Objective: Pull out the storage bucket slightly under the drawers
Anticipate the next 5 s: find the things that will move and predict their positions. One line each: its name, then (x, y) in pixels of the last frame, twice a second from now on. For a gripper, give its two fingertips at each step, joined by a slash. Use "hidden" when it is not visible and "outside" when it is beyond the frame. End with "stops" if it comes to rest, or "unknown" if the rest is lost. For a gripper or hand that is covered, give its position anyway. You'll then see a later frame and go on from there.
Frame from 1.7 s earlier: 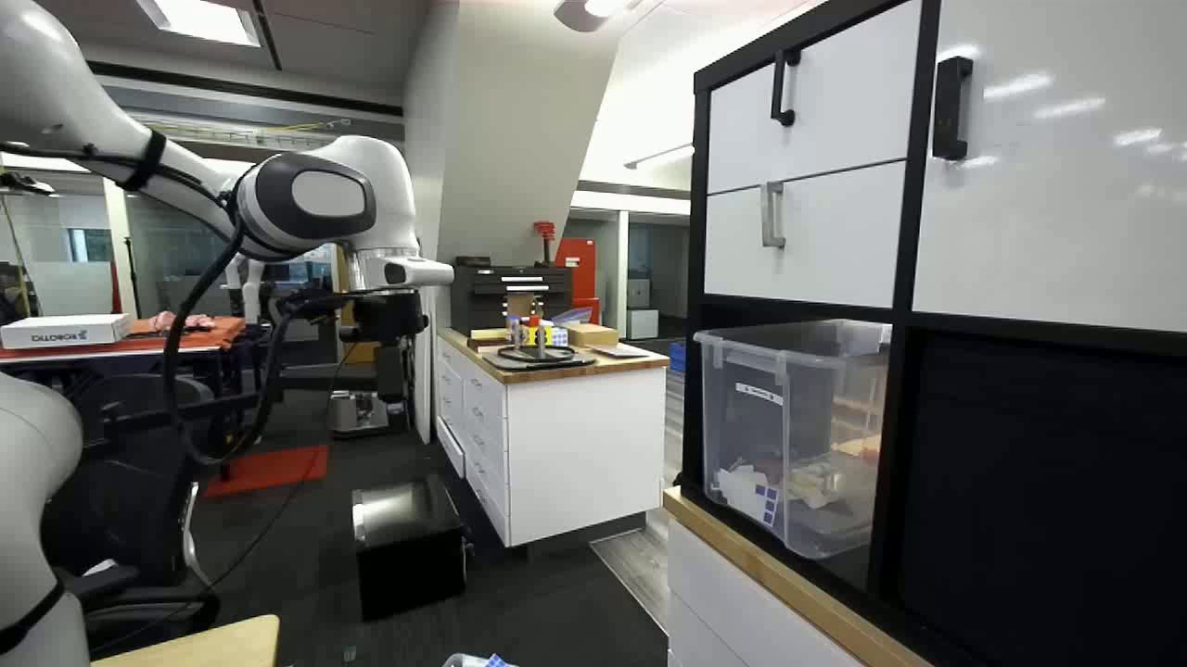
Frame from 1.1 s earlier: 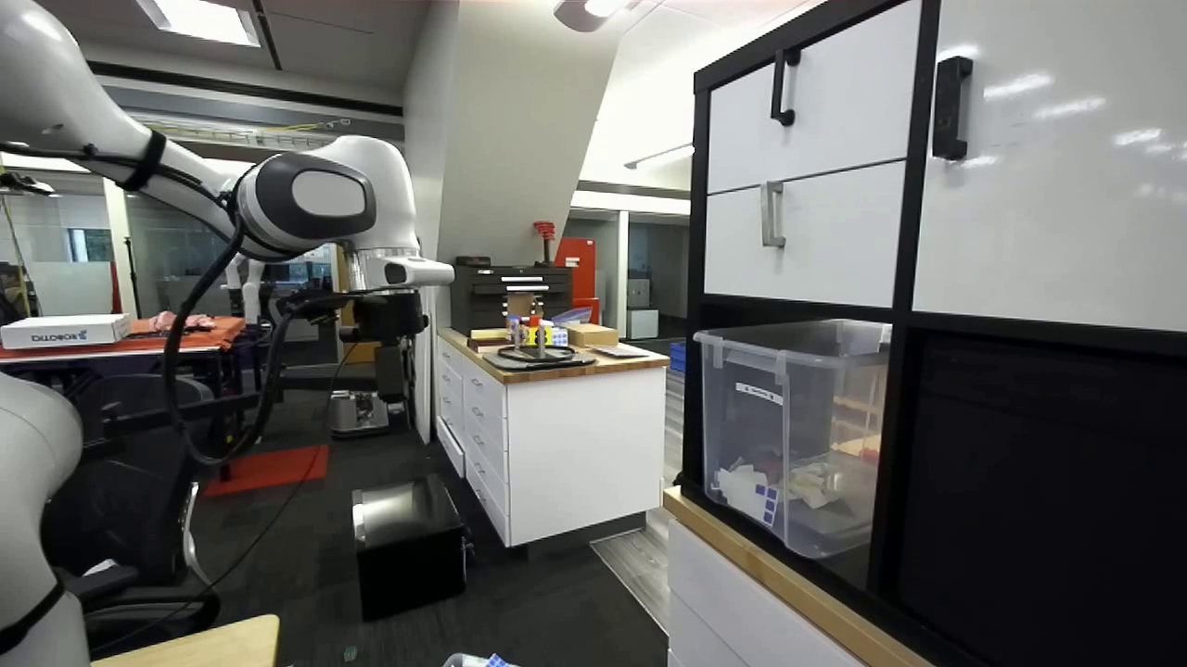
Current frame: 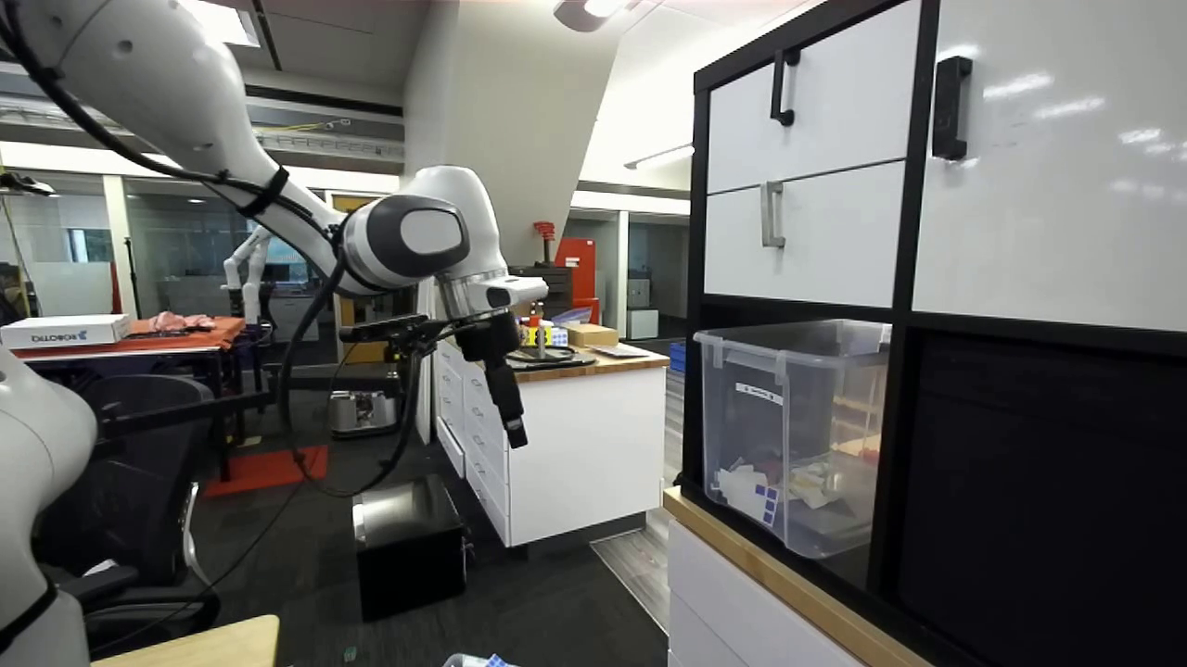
gripper: (520, 443)/(512, 426) (584, 440)/(568, 424) (644, 443)/(622, 427) (665, 440)/(640, 424) (668, 438)/(642, 422) (693, 412)/(660, 403) (704, 388)/(668, 383) (715, 347)/(672, 353) (723, 322)/(675, 338) (725, 338)/(673, 355) (737, 330)/(685, 354)

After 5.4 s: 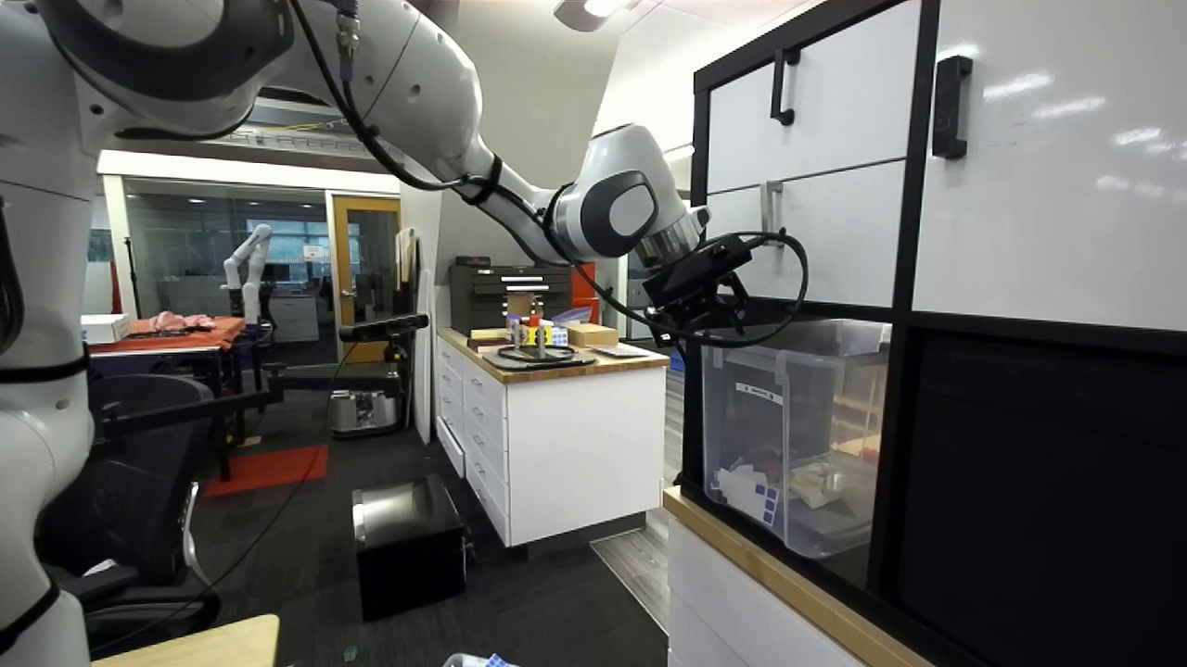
clear plastic storage bin: (792, 435) (792, 435) (792, 435) (791, 438) (786, 441) (776, 446) (769, 450) stops
gripper: (738, 334)/(688, 360) (738, 350)/(692, 375) (736, 350)/(713, 364) (735, 351)/(713, 365) (724, 353)/(701, 367) (702, 356)/(678, 371) (679, 366)/(654, 380) (679, 355)/(632, 380) (678, 344)/(625, 372) (682, 321)/(627, 344) (676, 322)/(621, 332)

